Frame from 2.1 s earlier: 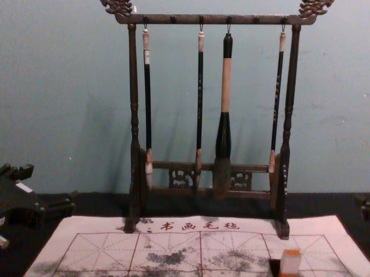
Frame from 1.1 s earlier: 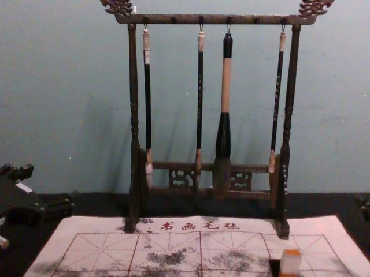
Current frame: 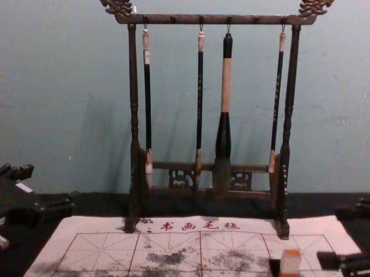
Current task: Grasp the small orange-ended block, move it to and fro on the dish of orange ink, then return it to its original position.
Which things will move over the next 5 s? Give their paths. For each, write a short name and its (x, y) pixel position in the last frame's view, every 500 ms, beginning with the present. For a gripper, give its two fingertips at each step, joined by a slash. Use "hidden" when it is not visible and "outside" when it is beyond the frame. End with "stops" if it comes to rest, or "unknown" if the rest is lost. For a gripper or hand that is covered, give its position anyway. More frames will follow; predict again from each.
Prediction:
small orange-ended block: (288, 272) (288, 272) (288, 272) (288, 272) (288, 272) (288, 271) (288, 268) (287, 258) (285, 239) (254, 218) (218, 249)
robot's right gripper: (320, 256)/(335, 210) outside/(305, 227) outside/(285, 226) outside/(280, 228) outside/(280, 229) (280, 272)/(279, 235) (282, 258)/(281, 246) (281, 251)/(281, 243) (282, 222)/(283, 215) (253, 202)/(254, 195) (210, 235)/(211, 227)

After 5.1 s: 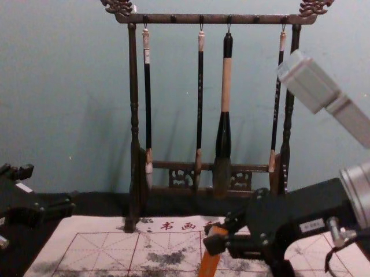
small orange-ended block: (210, 255) (205, 267) (202, 271) (209, 273) (217, 275) (225, 276) (225, 276) (211, 276) (197, 276) (190, 276) (195, 275)
robot's right gripper: (208, 241)/(209, 233) (199, 255)/(199, 247) (197, 261)/(197, 252) (203, 264)/(203, 255) (214, 264)/(214, 256) (223, 274)/(223, 264) outside/(217, 274) outside outside/(186, 276) outside/(180, 268) (189, 267)/(189, 258)

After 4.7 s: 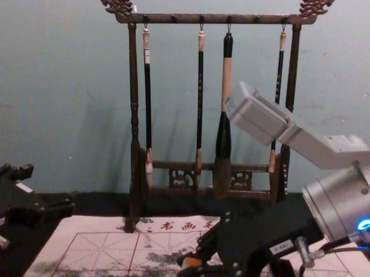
small orange-ended block: (189, 276) (199, 274) (213, 275) (225, 276) (224, 276) (212, 276) (196, 276) (187, 276) (191, 275) (200, 275) (208, 275)
robot's right gripper: (182, 274)/(182, 265) (195, 265)/(195, 256) (209, 267)/(208, 258) (221, 273)/(221, 264) outside/(217, 276) outside outside/(183, 276) outside/(178, 269) (183, 271)/(183, 261) (196, 266)/(195, 257) (203, 266)/(203, 257)

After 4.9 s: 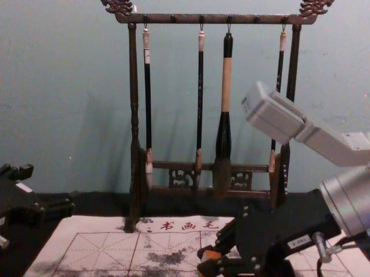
small orange-ended block: (207, 275) (213, 274) (221, 275) (227, 276) hidden hidden (187, 276) (188, 276) (199, 276) (206, 275) (208, 268)
robot's right gripper: (202, 267)/(202, 258) (208, 265)/(208, 256) (219, 274)/(218, 264) outside/(218, 273) outside outside outside/(178, 271) (182, 272)/(181, 262) (193, 270)/(193, 260) (200, 268)/(200, 259) (205, 260)/(204, 251)

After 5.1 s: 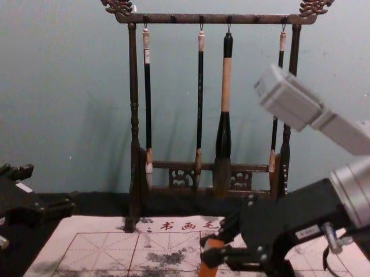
small orange-ended block: (209, 267) (241, 253) (272, 240) (297, 231) (293, 238) (289, 245) (286, 253) (285, 261) (284, 264) (286, 270) (287, 272)
robot's right gripper: (204, 255)/(204, 246) (222, 223)/(221, 214) (272, 206)/(271, 198) (298, 222)/(298, 213) (295, 230)/(294, 223) (285, 230)/(285, 223) (282, 240)/(282, 232) (280, 251)/(280, 244) (279, 253)/(279, 246) (278, 260)/(278, 240) (278, 271)/(278, 230)

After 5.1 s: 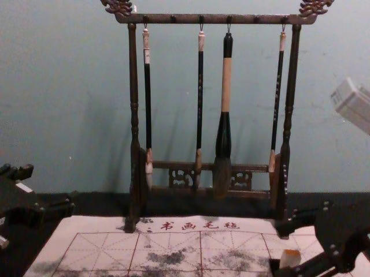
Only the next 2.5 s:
robot's right gripper: (278, 273)/(278, 228) (264, 194)/(282, 159) (306, 179)/(346, 153) (318, 206)/(362, 184) stops

